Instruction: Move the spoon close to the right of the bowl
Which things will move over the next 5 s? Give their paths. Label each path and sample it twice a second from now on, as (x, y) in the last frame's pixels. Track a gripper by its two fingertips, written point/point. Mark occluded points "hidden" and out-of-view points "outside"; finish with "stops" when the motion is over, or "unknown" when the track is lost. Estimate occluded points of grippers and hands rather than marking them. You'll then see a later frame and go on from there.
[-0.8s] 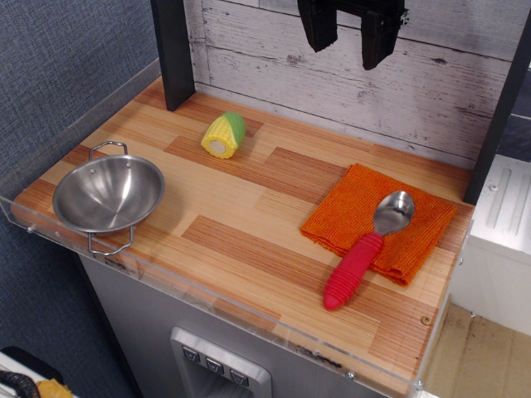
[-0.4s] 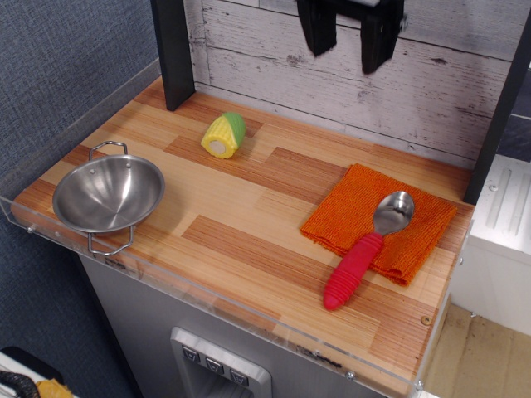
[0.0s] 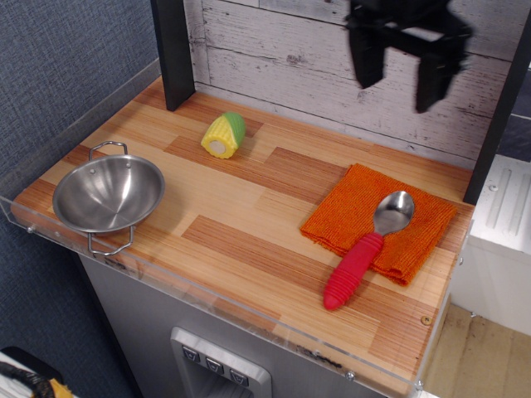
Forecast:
red-handled spoon: (368, 250) (368, 250) (368, 250) (368, 250) (368, 250) (368, 250) (368, 250) (368, 250) (362, 251) (370, 230) (368, 181)
black robot gripper: (368, 85)/(426, 109) (317, 155)/(384, 191) (285, 213)/(353, 257) (282, 253)/(344, 295) (290, 279)/(349, 320) (295, 300)/(353, 342) (300, 299)/(353, 337) (304, 292)/(351, 325) (300, 298)/(332, 321) (305, 275)/(332, 296) (298, 225)/(327, 246)

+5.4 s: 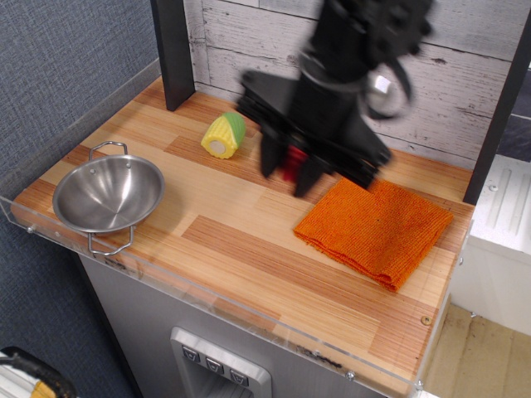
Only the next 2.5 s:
red-handled spoon: (342, 127) (249, 118) (201, 129) (186, 149) (189, 173) (193, 189)
yellow and green toy corn: (224, 135) (224, 135) (224, 135) (231, 133) (243, 130) (249, 127)
black robot gripper: (268, 176)/(300, 196) (188, 165)/(219, 180) (144, 172)/(173, 185) (133, 192)/(159, 203) (138, 218)/(163, 229) (141, 228)/(173, 241)

